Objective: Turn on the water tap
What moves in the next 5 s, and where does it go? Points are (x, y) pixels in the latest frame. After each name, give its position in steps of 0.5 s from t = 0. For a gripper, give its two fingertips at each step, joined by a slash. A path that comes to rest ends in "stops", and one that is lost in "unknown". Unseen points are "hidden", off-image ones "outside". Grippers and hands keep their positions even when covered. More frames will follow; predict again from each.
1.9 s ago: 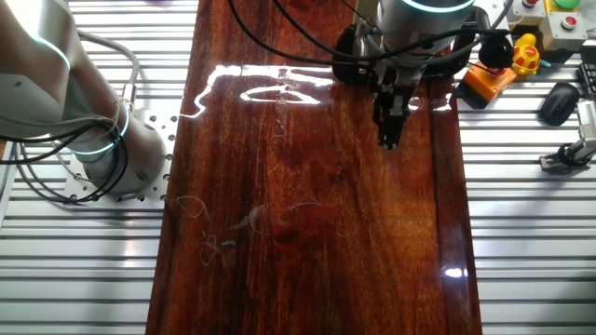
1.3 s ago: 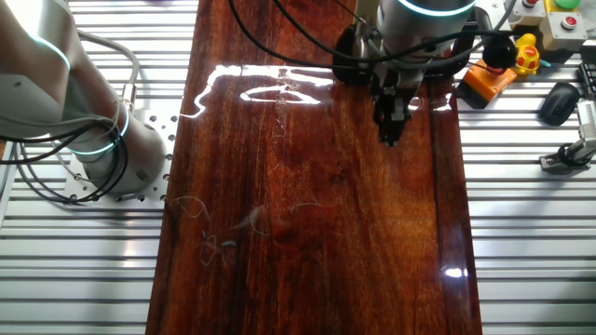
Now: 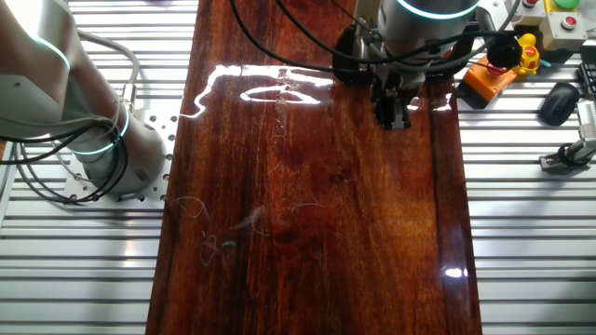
black robot gripper: (392, 129)/(381, 124) (392, 129)/(381, 124) (392, 129)/(381, 124) (387, 121)/(376, 115) (383, 112)/(372, 106) (377, 103)/(366, 97) (369, 90)/(358, 84) (361, 77)/(350, 72) (355, 66)/(344, 60) (355, 60)/(345, 56) (355, 55)/(345, 51)

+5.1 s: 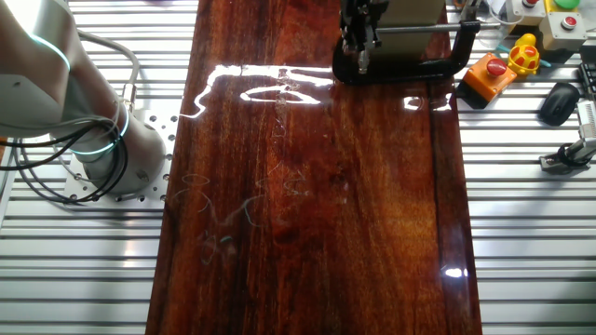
black robot gripper: (355, 54)/(346, 50) (362, 51)/(353, 47) (370, 48)/(361, 43) (377, 44)/(367, 40) (379, 43)/(370, 38) (382, 41)/(372, 36) (384, 40)/(375, 34) (386, 39)/(376, 33) (385, 41)/(376, 34) (385, 48)/(375, 42) (384, 68)/(375, 61)

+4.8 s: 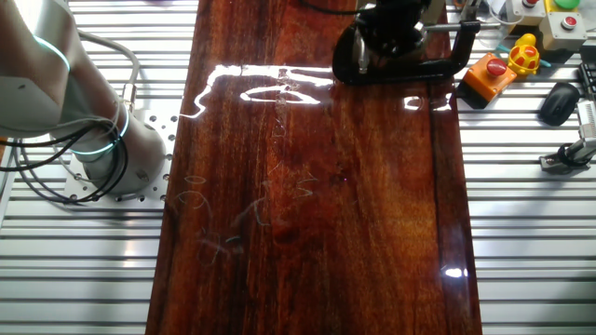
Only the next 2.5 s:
black robot gripper: (384, 65)/(374, 58) (385, 72)/(375, 66) (386, 79)/(376, 73) (394, 100)/(384, 94) (396, 113)/(385, 107) (394, 151)/(383, 145)

